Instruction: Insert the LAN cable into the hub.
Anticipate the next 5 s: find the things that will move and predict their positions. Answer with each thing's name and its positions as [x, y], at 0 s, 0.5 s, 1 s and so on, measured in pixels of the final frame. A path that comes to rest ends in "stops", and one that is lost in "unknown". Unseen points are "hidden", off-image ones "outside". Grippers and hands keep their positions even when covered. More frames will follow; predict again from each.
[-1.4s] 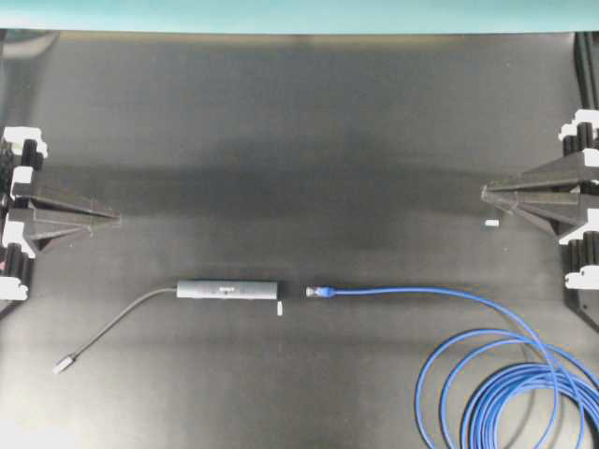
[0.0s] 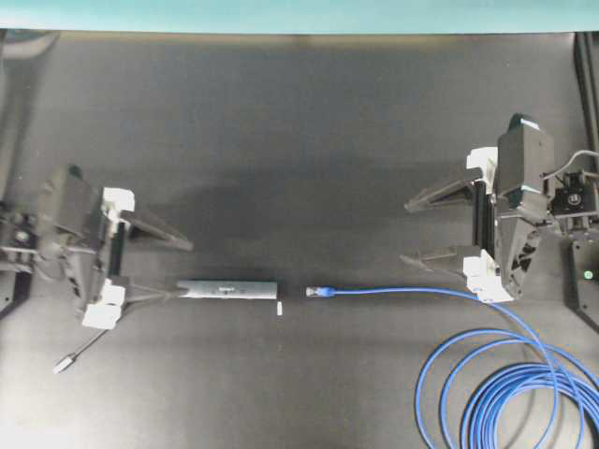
grey USB hub: [227, 290] [227, 290] [227, 290] [227, 290] [225, 292] [225, 274] [216, 274] [212, 269] [211, 267] [216, 268] [222, 266]
blue LAN cable plug: [320, 292] [320, 292] [320, 292] [320, 292] [320, 292] [320, 292] [320, 292] [320, 292] [321, 288] [315, 280] [294, 266]
robot's left gripper: [177, 264] [197, 273] [217, 282] [224, 293] [226, 290] [223, 272] [216, 273] [210, 267] [210, 266] [216, 266] [222, 265]
robot's right gripper: [422, 229] [424, 230] [430, 234] [431, 234] [435, 235] [405, 266] [353, 283] [341, 286] [339, 290] [330, 278] [311, 267]

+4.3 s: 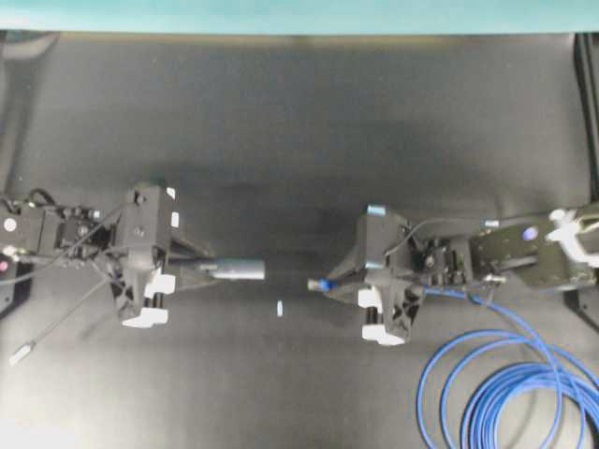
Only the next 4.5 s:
grey USB hub: [213, 268] [220, 266] [222, 263] [226, 264] [230, 265] [237, 265] [242, 266] stops
blue LAN cable plug: [322, 284] [301, 271] [291, 266] [293, 267] [295, 268] [296, 269] [300, 270] [296, 270] [293, 270] [291, 271]
robot's left gripper: [212, 267] [221, 267] [222, 262] [227, 263] [230, 264] [241, 265] [249, 265] [252, 266] [256, 267] [249, 271]
robot's right gripper: [340, 287] [315, 263] [309, 268] [310, 268] [311, 268] [312, 269] [311, 269] [304, 266] stops

